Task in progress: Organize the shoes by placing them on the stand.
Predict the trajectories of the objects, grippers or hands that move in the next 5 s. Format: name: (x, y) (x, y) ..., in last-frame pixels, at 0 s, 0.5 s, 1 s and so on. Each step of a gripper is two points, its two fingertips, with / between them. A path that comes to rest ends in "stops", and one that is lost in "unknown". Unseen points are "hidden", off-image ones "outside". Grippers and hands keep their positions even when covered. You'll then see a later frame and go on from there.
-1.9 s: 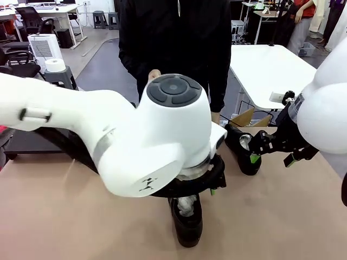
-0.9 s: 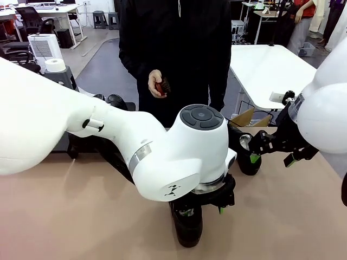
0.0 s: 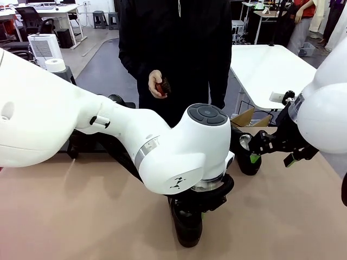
black leather shoe: (184, 207) (182, 203) (172, 183) (132, 155) (88, 130) (38, 108) (24, 103) (13, 99) (17, 101) (26, 103) (26, 108)
robot's left gripper: (203, 216)/(197, 216) (201, 215)/(200, 215) (189, 189)/(187, 189) (145, 162)/(143, 162) (98, 140)/(97, 140) (31, 122)/(29, 122) (22, 111)/(20, 110) (8, 114)/(6, 114) (16, 116)/(15, 115) (26, 116)/(25, 115) (29, 125)/(28, 125)

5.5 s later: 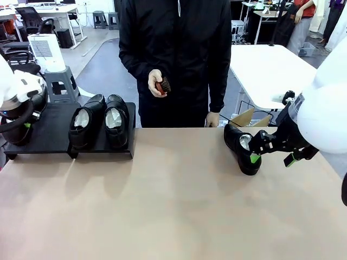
black leather shoe: (26, 113) (30, 117) stops
robot's left gripper: (28, 124)/(27, 124) (32, 126)/(31, 126) (34, 127)/(28, 126) (36, 122)/(16, 120) (38, 122)/(16, 120) (38, 122)/(16, 120) (31, 99)/(8, 95) (34, 113)/(7, 113) (50, 141)/(24, 141) stops
robot's right gripper: (285, 165)/(253, 159) (285, 165)/(253, 159) (285, 165)/(253, 159) (285, 165)/(253, 159) (285, 165)/(253, 159) (285, 165)/(253, 159) (285, 165)/(253, 159) (285, 165)/(253, 159) (272, 154)/(244, 155) (265, 148)/(239, 150) (256, 142)/(231, 145)

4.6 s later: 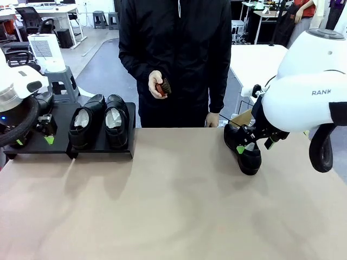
black leather shoe: (242, 149) (242, 149) (242, 149) (242, 149) (242, 149) (242, 149) (229, 152) (209, 190) (200, 201) stops
robot's right gripper: (266, 148)/(240, 150) (251, 142)/(227, 145) (243, 147)/(220, 149) (245, 152)/(224, 154) (241, 155)/(229, 156) (237, 155)/(236, 155) (226, 155)/(225, 155) (202, 199)/(201, 199) (193, 209)/(191, 209) (197, 204)/(182, 205) (211, 194)/(184, 195)

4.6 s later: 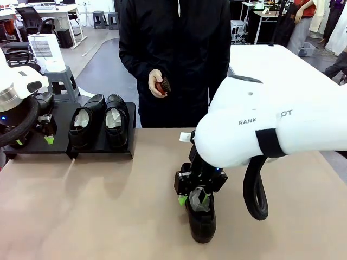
robot's left gripper: (50, 141)/(25, 141) (50, 141)/(25, 141) (50, 141)/(25, 141) (50, 141)/(25, 141) (77, 148)/(50, 152) (115, 150)/(89, 157) (155, 161)/(130, 171) (187, 181)/(163, 190) (202, 192)/(176, 200) (203, 206)/(177, 213) (200, 210)/(175, 214)
robot's right gripper: (200, 202)/(181, 203) (212, 194)/(184, 195) (211, 196)/(183, 198) (216, 192)/(188, 195) (295, 155)/(267, 156) (315, 160)/(286, 156) (311, 158)/(283, 155) stops

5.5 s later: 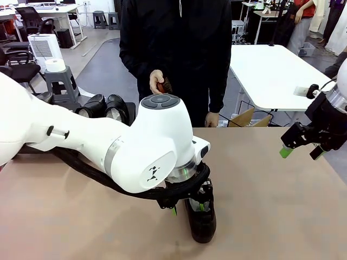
black leather shoe: (198, 203) (198, 203) (198, 203) (183, 190) (158, 171) (133, 152) (73, 109) (60, 108) (48, 107) (52, 111) (54, 120)
robot's left gripper: (202, 209)/(178, 212) (196, 215)/(183, 216) (192, 216)/(190, 216) (179, 202)/(178, 202) (114, 154)/(113, 153) (114, 159)/(113, 159) (56, 123)/(55, 123) (29, 116)/(27, 116) (31, 120)/(30, 120) (36, 124)/(35, 124) (41, 128)/(39, 128)

